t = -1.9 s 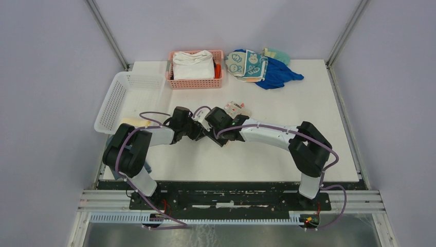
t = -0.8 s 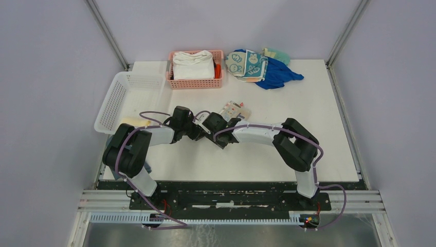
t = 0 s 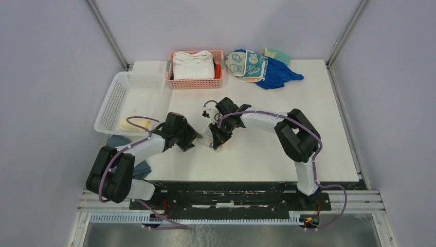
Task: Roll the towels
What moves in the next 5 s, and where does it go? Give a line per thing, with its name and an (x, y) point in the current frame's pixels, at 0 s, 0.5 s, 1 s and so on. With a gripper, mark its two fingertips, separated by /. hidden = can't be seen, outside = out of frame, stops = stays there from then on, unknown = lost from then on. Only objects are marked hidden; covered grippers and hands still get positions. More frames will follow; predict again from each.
cream printed towel: (215, 137) (213, 136) (213, 136) (213, 138) (213, 139) (214, 138) (216, 138) (218, 137) (218, 136) (223, 129) (224, 125)
robot's left gripper: (194, 144)/(201, 136) (193, 148)/(200, 139) (200, 141)/(203, 137) (201, 140)/(204, 137) (200, 141)/(206, 134) (191, 144)/(199, 135) (200, 145)/(206, 138) (206, 142)/(210, 136) (207, 140)/(212, 134) stops
robot's right gripper: (215, 147)/(215, 147) (215, 149)/(215, 149) (216, 149)/(217, 149) (215, 151)/(219, 148) (217, 149)/(217, 149) (218, 150)/(218, 150) (218, 150)/(218, 150) (219, 147)/(221, 147) (214, 144)/(222, 136) (218, 149)/(224, 141) (221, 145)/(226, 137)

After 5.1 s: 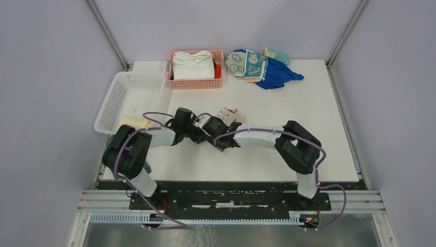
cream printed towel: (224, 125) (224, 124) (224, 123) (221, 126) (214, 138) (213, 140) (214, 138) (221, 137) (220, 134) (219, 138) (219, 138)
robot's left gripper: (209, 138)/(213, 132) (209, 137)/(214, 131) (209, 137)/(214, 131) (204, 139)/(210, 131) (192, 149)/(199, 139) (196, 151)/(203, 143) (203, 145)/(208, 139) (204, 143)/(209, 137) (203, 143)/(208, 137) (197, 147)/(205, 138) (206, 143)/(212, 134)
robot's right gripper: (221, 145)/(226, 137) (219, 143)/(225, 134) (221, 145)/(226, 137) (220, 142)/(220, 142) (216, 151)/(216, 151) (216, 150)/(216, 150) (216, 147)/(220, 147) (214, 147)/(222, 138) (218, 147)/(221, 143) (218, 145)/(218, 145) (219, 147)/(219, 147)

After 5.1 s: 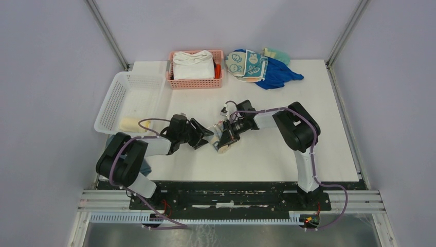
cream printed towel: (219, 138) (215, 138) (211, 138) (213, 137) (214, 137) hidden (213, 136) (210, 136) (207, 142) (211, 141) (213, 141)
robot's left gripper: (207, 141)/(213, 133) (209, 138)/(211, 136) (200, 142)/(202, 140) (200, 143)/(201, 141) (200, 143)/(202, 141) (200, 143)/(202, 141) (200, 143)/(202, 140) (195, 144)/(199, 137) (188, 144)/(194, 134) (196, 149)/(202, 140) (202, 146)/(208, 137)
robot's right gripper: (219, 147)/(219, 147) (220, 145)/(224, 144) (212, 149)/(219, 140) (211, 156)/(216, 145) (210, 154)/(215, 143) (207, 150)/(211, 141) (209, 154)/(213, 145) (211, 146)/(211, 146) (210, 151)/(210, 151) (215, 150)/(215, 150) (216, 149)/(216, 149)

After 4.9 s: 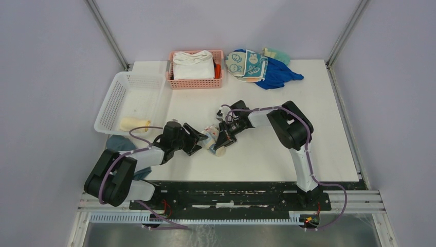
robot's left gripper: (201, 146)/(207, 137) (203, 146)/(208, 138) (204, 144)/(206, 140) (202, 144)/(205, 140) (202, 143)/(204, 139) (195, 144)/(201, 133) (193, 149)/(199, 138) (198, 147)/(201, 140) stops
robot's right gripper: (216, 149)/(216, 149) (215, 150)/(215, 150) (213, 147)/(221, 141) (211, 154)/(216, 144) (213, 151)/(216, 144) (214, 147)/(214, 147) (210, 151)/(210, 151) (211, 150)/(212, 151) (210, 146)/(217, 140) (209, 153)/(212, 146) (211, 147)/(211, 147)

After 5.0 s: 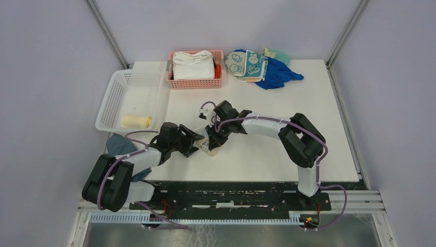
cream printed towel: (208, 142) (208, 143) (211, 141) (205, 132) (167, 96) (151, 100) (142, 105) (141, 109) (139, 113) stops
robot's left gripper: (198, 148)/(203, 137) (202, 147)/(207, 136) (210, 142)/(212, 139) (203, 132)/(205, 129) (163, 95)/(164, 91) (139, 90)/(139, 86) (140, 113)/(141, 109) (139, 119)/(139, 113) (138, 119)/(139, 110) (137, 119)/(138, 108) (131, 109)/(133, 96)
robot's right gripper: (211, 148)/(211, 148) (212, 147)/(212, 147) (214, 147)/(214, 147) (223, 139)/(230, 135) (239, 135)/(254, 129) (242, 134)/(257, 128) (243, 134)/(258, 128) (244, 135)/(259, 128) (244, 134)/(260, 127) (245, 133)/(261, 126) (247, 132)/(263, 126)

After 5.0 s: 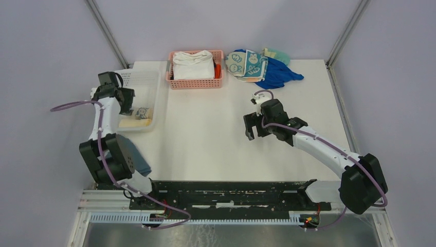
teal bunny-print towel: (247, 66) (247, 66) (247, 66) (247, 66) (247, 66) (246, 66) (246, 65) (249, 65) (262, 99) (237, 118) (237, 119)
robot's left gripper: (132, 110)/(133, 97) (125, 101)/(138, 85) (147, 98)/(166, 92) (157, 103)/(177, 102) (164, 106)/(183, 107) (168, 107)/(187, 109) (168, 108)/(186, 110) (168, 108)/(186, 109) (174, 107)/(191, 110) (186, 121)/(199, 120) (214, 138)/(227, 140)
robot's right gripper: (247, 133)/(263, 126) (254, 122)/(272, 117) (256, 113)/(276, 108) (248, 107)/(266, 103) (247, 92)/(261, 94) (243, 74)/(253, 78) (245, 68)/(249, 71) (252, 61)/(252, 61) (252, 52)/(252, 52) (225, 93)/(225, 93) (243, 86)/(243, 86)

